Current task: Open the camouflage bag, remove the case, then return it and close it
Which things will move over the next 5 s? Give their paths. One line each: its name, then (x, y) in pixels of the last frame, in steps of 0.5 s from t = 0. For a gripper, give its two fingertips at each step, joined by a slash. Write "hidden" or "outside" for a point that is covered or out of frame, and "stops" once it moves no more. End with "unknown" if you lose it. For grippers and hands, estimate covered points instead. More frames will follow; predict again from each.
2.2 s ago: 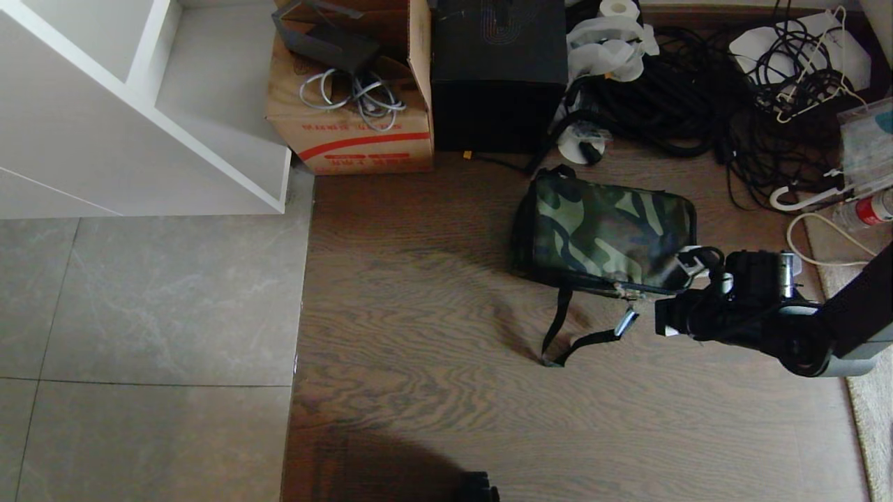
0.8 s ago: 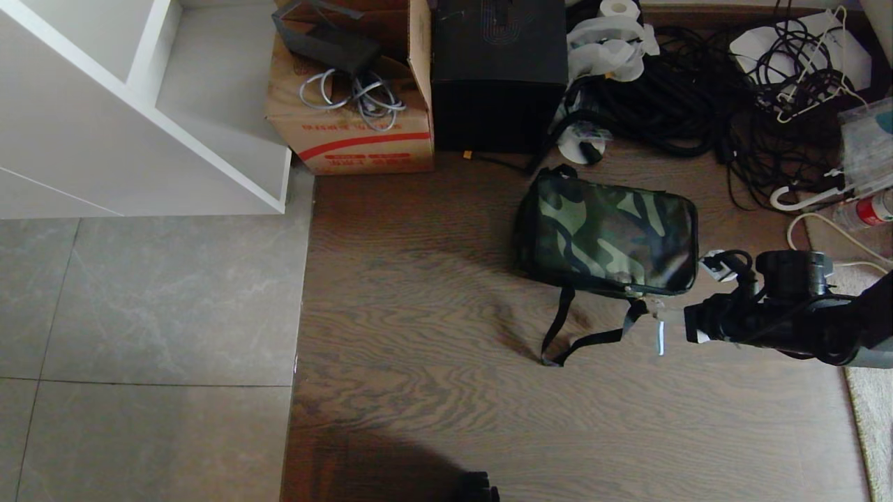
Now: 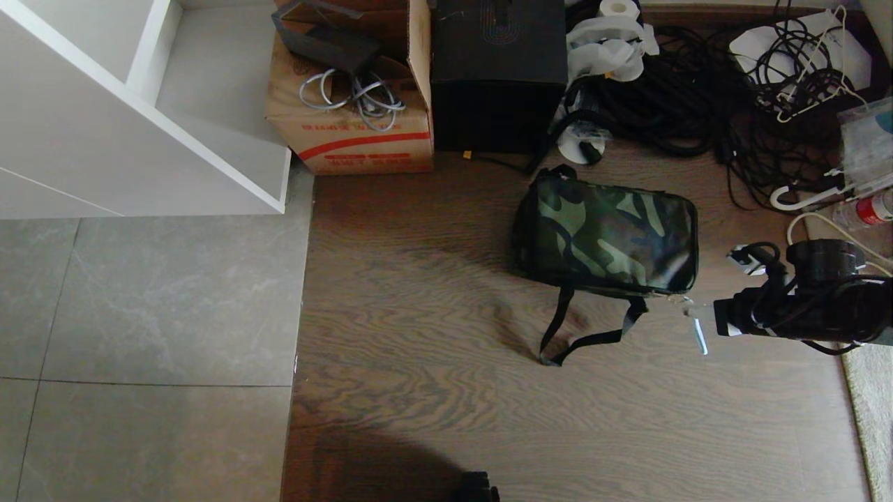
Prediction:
robot's right gripper: (692, 302)/(694, 302) (706, 298)/(708, 298) (718, 297)/(720, 297) (726, 286)/(728, 286) (716, 282)/(718, 282) (714, 275)/(715, 274) (715, 265)/(716, 265) (718, 247)/(720, 247) (720, 225)/(722, 226) (713, 223)/(714, 224) (707, 228)/(708, 229)

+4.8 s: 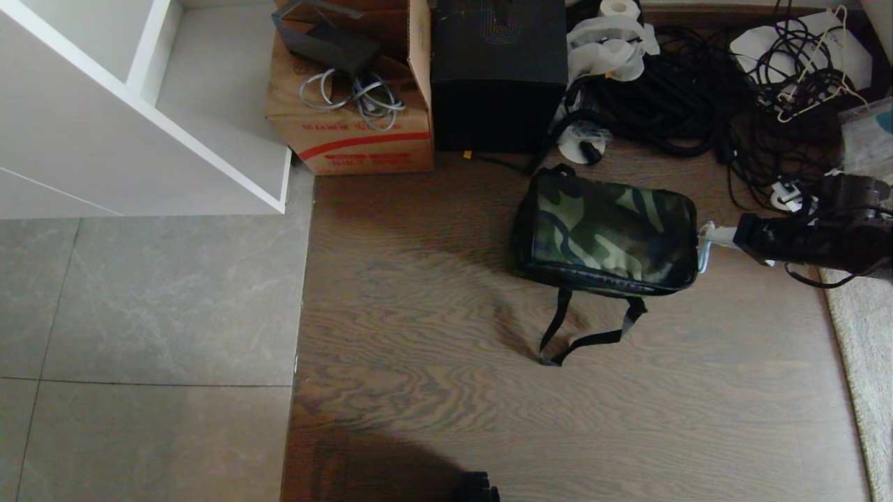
robot's right gripper: (710, 225)/(711, 225) (709, 231)/(710, 232) (717, 235)/(718, 236) (713, 236)/(725, 247) (722, 273)/(747, 275) (725, 300)/(756, 282) (698, 281)/(729, 262) (681, 266)/(712, 243) (675, 271)/(703, 246) (679, 263)/(708, 236) (680, 261)/(711, 232)

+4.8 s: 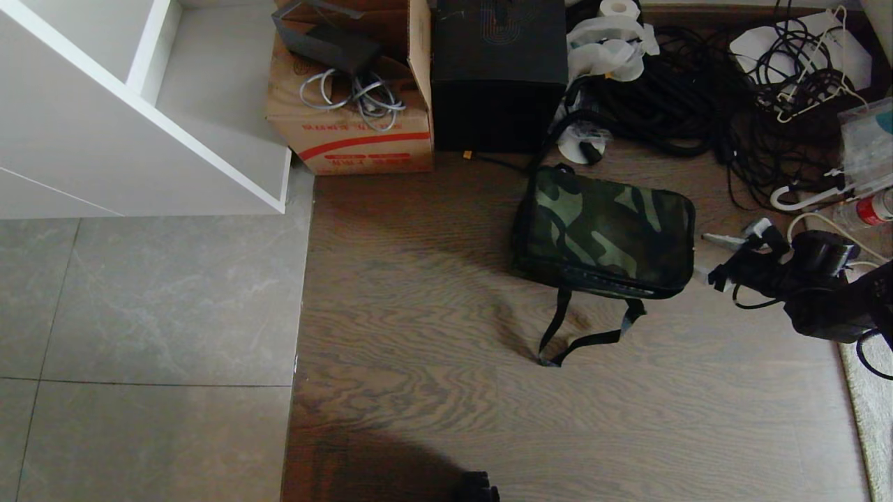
robot's right gripper: (681, 260)/(711, 232) (678, 262)/(708, 233) (676, 261)/(693, 245) (676, 256)/(677, 255) (680, 258)/(681, 257) (701, 256)/(701, 256) (717, 248)/(718, 248) (722, 239)/(722, 238) (733, 213)/(733, 213) (736, 201)/(737, 201) (724, 183)/(724, 183)

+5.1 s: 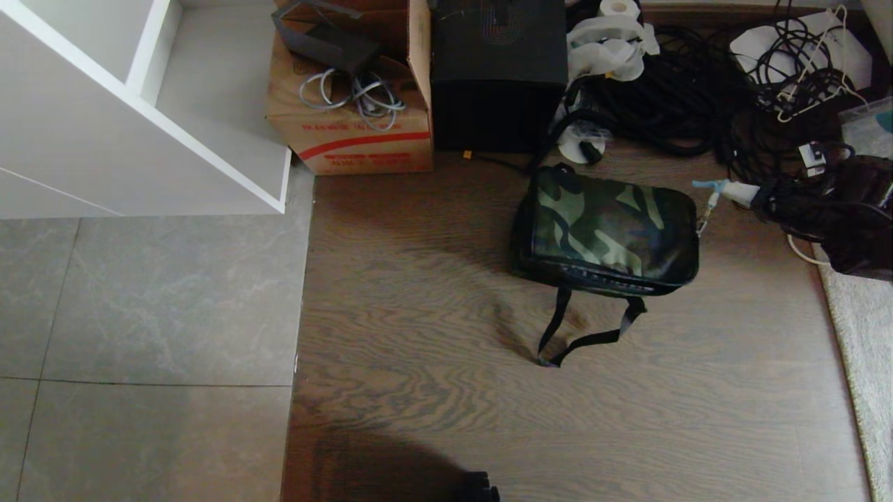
robot's right gripper: (723, 178)/(723, 178) (718, 163)/(719, 164) (723, 150)/(723, 151) (722, 150)/(722, 157) (723, 175)/(725, 190) (713, 208)/(717, 231) (685, 239)/(697, 259) (669, 238)/(681, 263) (673, 229)/(685, 261) (678, 226)/(685, 249) (687, 219)/(687, 220)

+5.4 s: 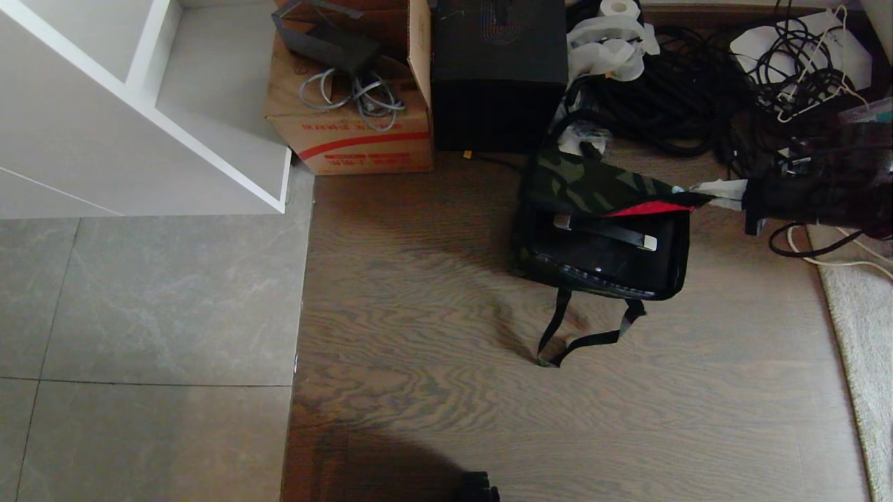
camouflage bag: (607, 223) (608, 213) (611, 201) (612, 196) (614, 191) (612, 205) (611, 206) (611, 190) stops
robot's right gripper: (698, 182)/(698, 183) (714, 134)/(714, 152) (720, 105)/(719, 136) (732, 94)/(732, 132) (730, 97)/(730, 139) (716, 130)/(718, 178) (714, 125)/(715, 173) (710, 119)/(712, 164) (714, 102)/(716, 144) (708, 113)/(710, 150) (700, 119)/(702, 153)

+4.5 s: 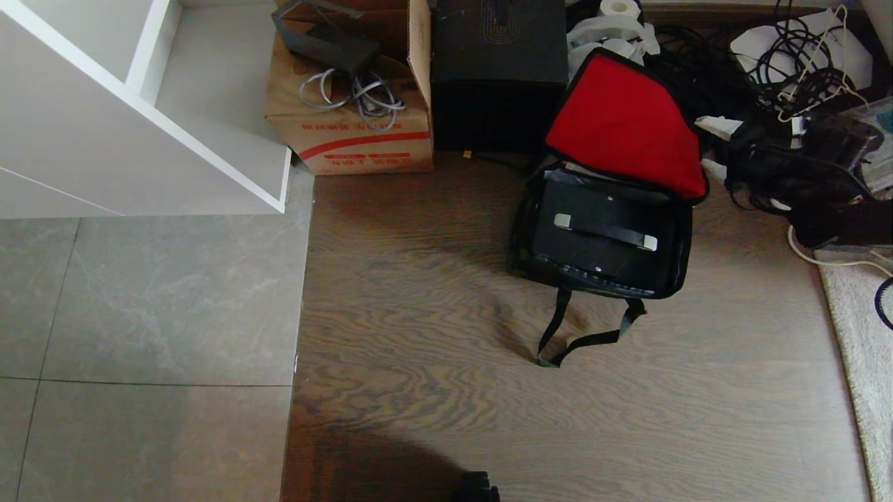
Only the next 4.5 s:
camouflage bag: (610, 184) (608, 185) (611, 183) (609, 196) (606, 211) stops
robot's right gripper: (708, 111)/(711, 149) (700, 119)/(702, 153) (710, 108)/(712, 147) (715, 121)/(718, 167) (704, 137)/(709, 189) (704, 196)/(707, 226) (759, 363)/(760, 363) (841, 491)/(843, 491) outside outside

